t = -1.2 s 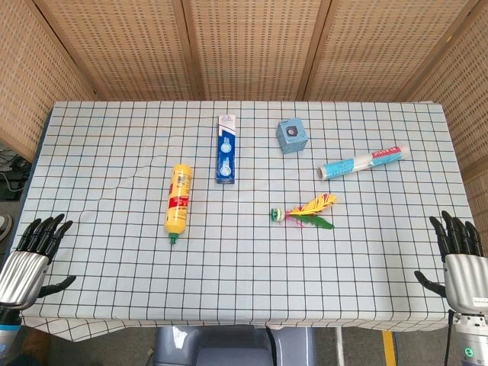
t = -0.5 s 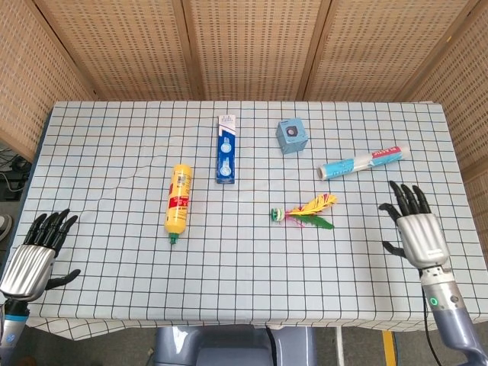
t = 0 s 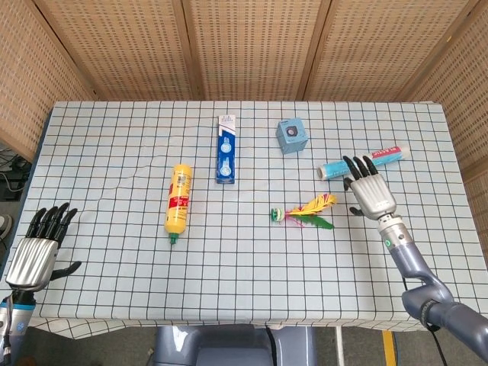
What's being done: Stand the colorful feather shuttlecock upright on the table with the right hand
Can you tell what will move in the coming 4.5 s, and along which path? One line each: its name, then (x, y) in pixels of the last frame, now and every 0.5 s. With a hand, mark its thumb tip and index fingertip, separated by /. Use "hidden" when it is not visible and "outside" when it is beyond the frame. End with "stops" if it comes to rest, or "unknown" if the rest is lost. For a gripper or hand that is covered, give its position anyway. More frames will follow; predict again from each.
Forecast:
colorful feather shuttlecock: (305, 212) (305, 212) (305, 212) (305, 212) (305, 213) (304, 210) (303, 208) (308, 203) (313, 197) (316, 194)
right robot hand: (351, 209)/(345, 190) (327, 206)/(324, 195) (328, 209)/(324, 198) (331, 208)/(327, 199) (333, 204)/(331, 199) (331, 199)/(329, 194) (323, 194)/(319, 188) (309, 192)/(304, 187) (319, 191)/(312, 169) (345, 192)/(335, 140)

